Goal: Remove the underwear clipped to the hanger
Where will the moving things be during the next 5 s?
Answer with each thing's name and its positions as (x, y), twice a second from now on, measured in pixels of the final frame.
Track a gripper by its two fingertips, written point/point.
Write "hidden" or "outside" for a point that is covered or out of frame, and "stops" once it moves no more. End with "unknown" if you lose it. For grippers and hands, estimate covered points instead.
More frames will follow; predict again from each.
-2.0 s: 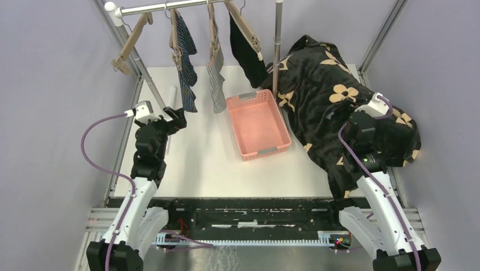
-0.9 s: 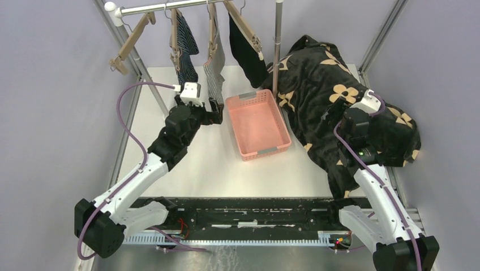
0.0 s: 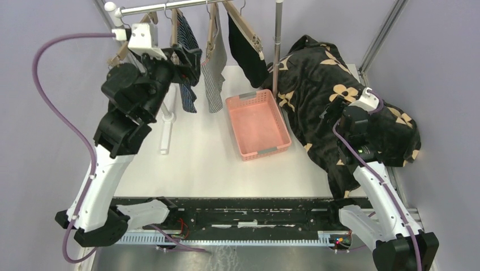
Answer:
navy striped underwear: (187, 60) (187, 61) (187, 60) (186, 61) (185, 60) (186, 59) (188, 58) (187, 59) (183, 70) (181, 88) (200, 138)
wooden clip hanger: (175, 36) (175, 36) (175, 36) (175, 36) (174, 36) (174, 36) (174, 36) (173, 38) (169, 51) (170, 71) (197, 116)
robot's left gripper: (174, 49)/(200, 49) (171, 40)/(197, 40) (147, 42)/(170, 40) (161, 39)/(183, 38) (163, 37)/(182, 37) (168, 37)/(181, 36) (174, 34)/(174, 34) (171, 35)/(171, 35) (165, 30)/(165, 30) (168, 74)/(168, 74) (197, 120)/(198, 120)
robot's right gripper: (328, 105)/(346, 114) (324, 105)/(341, 113) (318, 106)/(335, 112) (313, 105)/(329, 111) (311, 105)/(327, 111) (310, 105)/(325, 110) (308, 105)/(323, 110) (308, 105)/(323, 110) (307, 106)/(322, 110) (303, 105)/(318, 110) (277, 87)/(289, 88)

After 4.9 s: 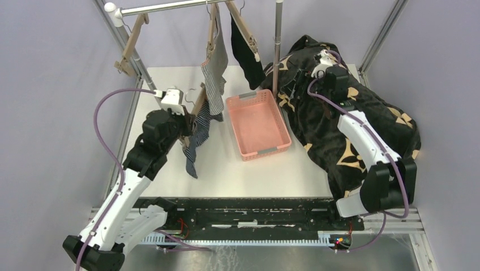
navy striped underwear: (198, 135) (211, 156) (215, 164) (218, 171) (221, 168) (224, 167) (226, 171) (222, 174) (227, 172) (236, 167) (241, 165)
wooden clip hanger: (195, 112) (209, 137) (215, 145) (221, 152) (220, 149) (223, 149) (228, 144) (235, 128) (245, 118) (251, 111) (252, 109)
grey striped underwear: (215, 66) (221, 71) (220, 64) (219, 58) (217, 56) (217, 56) (218, 57) (218, 58) (218, 60) (218, 62) (219, 65)
robot's left gripper: (193, 115)/(193, 115) (206, 140)/(206, 140) (207, 153)/(207, 153) (215, 155)/(216, 155) (215, 149)/(215, 149) (219, 148)/(219, 148) (220, 152)/(220, 152) (225, 135)/(226, 135) (234, 126)/(234, 126) (242, 118)/(242, 119) (242, 118)/(242, 118)
robot's right gripper: (282, 89)/(295, 90) (264, 99)/(270, 97) (249, 122)/(253, 114) (246, 130)/(248, 120) (247, 133)/(249, 124) (247, 134)/(248, 124) (253, 132)/(253, 130) (251, 124)/(257, 111) (252, 118)/(256, 103) (252, 113)/(253, 107) (252, 113)/(253, 102)

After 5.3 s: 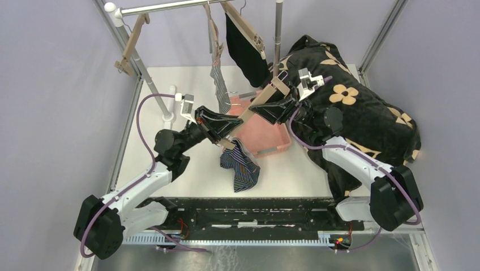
wooden clip hanger: (252, 109) (253, 109) (255, 109) (258, 109) (258, 109) (259, 109) (259, 110) (259, 110) (258, 111) (255, 112) (217, 92)
grey striped underwear: (218, 67) (217, 66) (215, 65) (214, 64) (213, 64) (212, 62) (211, 61) stops
robot's left gripper: (242, 118)/(242, 118) (241, 113)/(244, 123) (226, 115)/(236, 126) (227, 123)/(236, 133) (232, 131)/(235, 136) (236, 135)/(237, 137) (233, 132)/(238, 143) (237, 128)/(239, 135) (241, 131)/(242, 134) (241, 136)/(241, 136) (210, 123)/(210, 123)
robot's right gripper: (251, 106)/(251, 99) (251, 103)/(251, 102) (253, 103)/(253, 103) (255, 105)/(255, 104) stops

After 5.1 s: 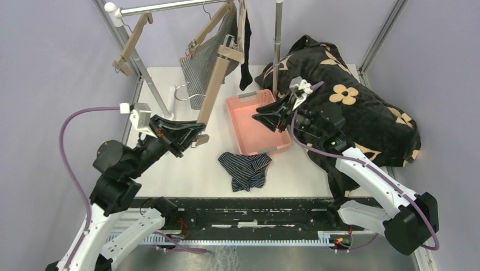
navy striped underwear: (245, 170) (245, 170) (245, 170) (245, 170) (244, 169) (240, 158) (240, 144) (253, 126) stops
wooden clip hanger: (213, 90) (161, 83) (143, 73) (143, 67) (156, 63) (156, 60) (153, 54) (160, 45) (153, 31) (156, 26) (152, 31)
robot's left gripper: (204, 121)/(204, 121) (162, 115)/(162, 115) (147, 101)/(147, 101) (151, 95)/(151, 95) (159, 92)/(159, 92) (158, 78)/(158, 78) (153, 72)/(153, 72) (158, 62)/(158, 62) (153, 49)/(153, 49) (159, 44)/(159, 44) (144, 54)/(168, 48)
robot's right gripper: (253, 115)/(256, 110) (240, 149)/(242, 146) (239, 170)/(241, 167) (246, 179)/(252, 171) (247, 175)/(247, 175) (242, 158)/(242, 158) (248, 136)/(248, 136) (267, 115)/(267, 115) (261, 115)/(261, 115) (260, 116)/(260, 116) (255, 120)/(257, 119)

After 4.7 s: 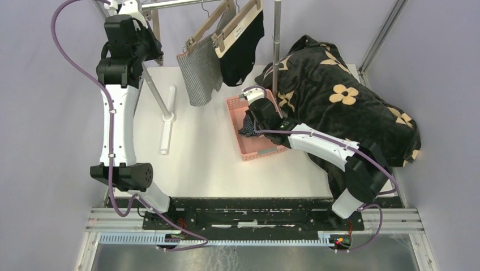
wooden clip hanger: (155, 25) (150, 36) stops
grey striped underwear: (203, 61) (203, 64) (204, 63) (204, 63) (205, 64) (204, 62) (205, 58) (207, 53) (207, 50) (198, 55) (190, 117)
wooden clip hanger: (206, 25) (208, 28) (208, 28) (209, 28) (209, 28) (208, 27) (208, 25) (204, 22) (199, 21) (186, 31) (186, 93)
robot's left gripper: (157, 45)/(159, 44) (137, 51)/(162, 45) (123, 44)/(152, 39) (161, 33)/(184, 33) (194, 24)/(214, 28) (193, 23)/(211, 25) (198, 27)/(209, 29) (206, 30)/(206, 30) (200, 24)/(200, 24) (187, 35)/(187, 35) (187, 96)/(187, 96)
robot's right gripper: (258, 116)/(258, 116) (254, 119)/(257, 118) (253, 117)/(256, 116) (251, 116)/(254, 114) (249, 119)/(251, 118) (248, 120)/(251, 119) (247, 123)/(250, 121) (247, 124)/(249, 122) (245, 126)/(248, 124) (245, 127)/(248, 125) (248, 120)/(252, 116)

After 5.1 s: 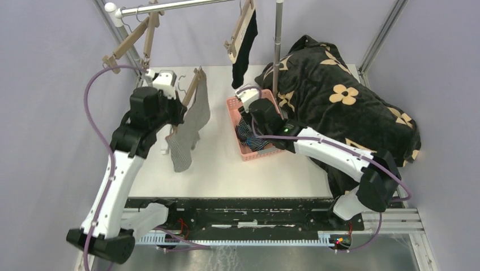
grey striped underwear: (189, 124) (204, 144) (222, 161) (223, 165) (183, 176) (225, 160) (230, 162) (234, 162) (238, 161) stops
wooden clip hanger: (186, 100) (199, 123) (216, 140) (223, 135) (222, 123) (235, 109) (243, 109) (247, 110) (250, 111) stops
robot's left gripper: (185, 107)/(185, 107) (193, 134)/(193, 134) (208, 150)/(208, 151) (210, 147)/(210, 147) (210, 135)/(210, 135) (222, 124)/(223, 125) (232, 123)/(232, 123) (238, 122)/(238, 122) (229, 122)/(232, 129) (227, 128)/(231, 136) (222, 126)/(231, 135)
robot's right gripper: (249, 116)/(256, 111) (251, 108)/(264, 95) (251, 123)/(252, 103) (248, 114)/(248, 112) (252, 110)/(254, 98) (252, 101)/(255, 90) (252, 98)/(252, 85) (249, 97)/(249, 95) (251, 99)/(251, 98) stops

